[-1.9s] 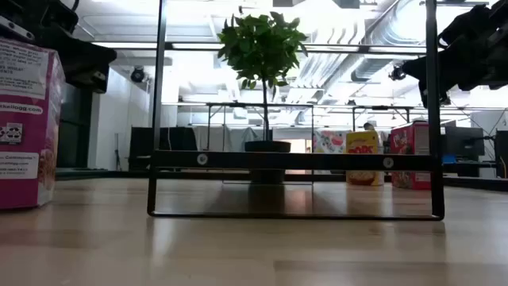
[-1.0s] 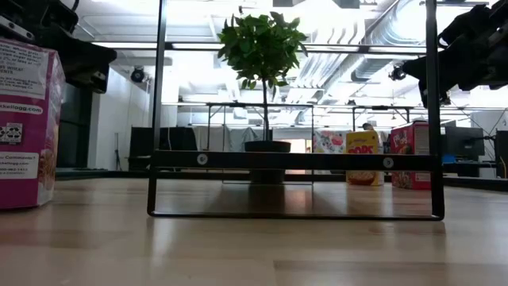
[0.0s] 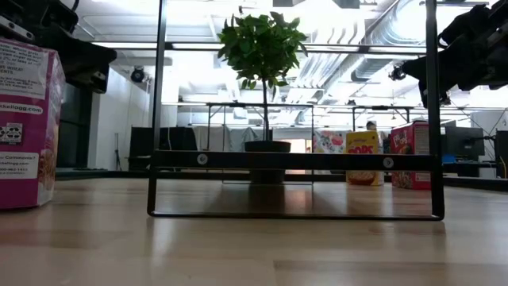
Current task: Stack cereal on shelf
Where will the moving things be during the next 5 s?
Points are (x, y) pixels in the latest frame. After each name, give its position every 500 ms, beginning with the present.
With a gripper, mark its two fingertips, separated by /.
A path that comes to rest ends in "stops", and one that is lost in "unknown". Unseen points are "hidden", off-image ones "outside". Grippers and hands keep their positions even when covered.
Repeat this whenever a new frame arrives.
purple Raisin Bran cereal box: (19, 125) (19, 125) (19, 125) (19, 125) (19, 125) (19, 125) (19, 125) (21, 125) (16, 125) (17, 125) (38, 101)
robot's left gripper: (116, 56)/(116, 56) (116, 56)/(116, 56) (125, 2)/outside outside outside (50, 19)/outside (78, 58)/outside (83, 81)/(0, 68) (63, 118)/outside (72, 133)/outside (62, 107)/(14, 102)

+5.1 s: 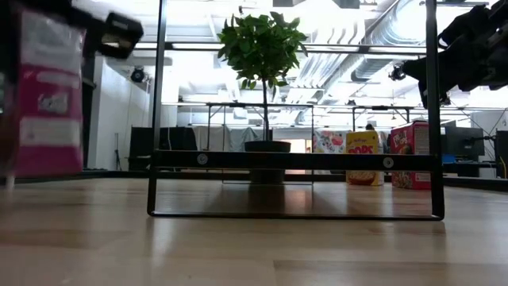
purple Raisin Bran cereal box: (43, 95) (202, 33) (235, 78) (236, 114) (236, 121) (237, 120) (230, 127) stops
robot's left gripper: (70, 88)/(31, 83) (205, 26)/(205, 22) (232, 77)/(240, 70) (231, 113)/(240, 110) (233, 114)/(241, 111) (232, 112)/(243, 109) (232, 112)/(245, 108) (237, 109)/(251, 104) (233, 96)/(247, 91) (219, 66)/(230, 61) (184, 81)/(194, 80)

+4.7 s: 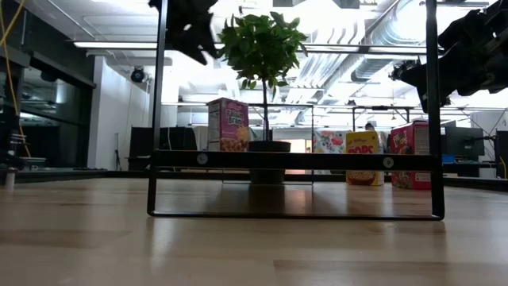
robot's left gripper: (203, 64)/(213, 59) (183, 94)/(194, 92) (184, 114)/(191, 112) (204, 135)/(204, 135) (212, 132)/(212, 132) (219, 127)/(219, 127) (221, 126)/(221, 126) (211, 134)/(211, 134) (217, 155)/(217, 155) (221, 151)/(221, 151) (206, 129)/(206, 129)

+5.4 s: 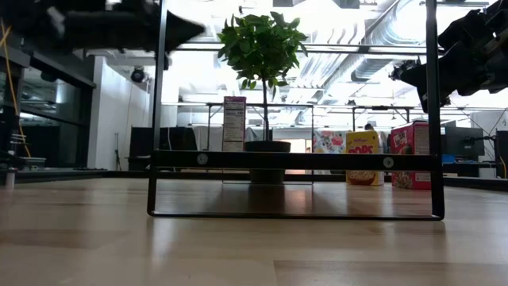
robot's left gripper: (202, 26)/(202, 26) (181, 15)/(181, 15) (183, 21)/(183, 21) (183, 22)/(183, 22) (183, 27)/(183, 27) stops
robot's right gripper: (402, 78)/(402, 78) (401, 15)/(401, 15) (386, 4)/(382, 22) outside outside outside outside outside outside outside outside

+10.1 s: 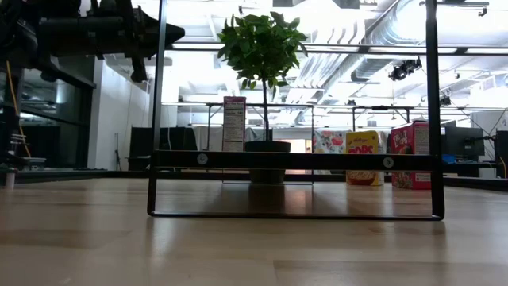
purple Raisin Bran cereal box: hidden (373, 44) (302, 88) (281, 108) (278, 114) (281, 122) (291, 126) (291, 126) (291, 126) (287, 126) (280, 126)
robot's right gripper: outside (365, 34)/(375, 38) (288, 71)/(298, 76) (280, 92)/(289, 94) (279, 95)/(289, 98) (277, 101)/(288, 103) (265, 95)/(283, 100) (307, 67)/(317, 67) (344, 121)/(344, 121) (314, 134)/(314, 134) (292, 138)/(292, 138)

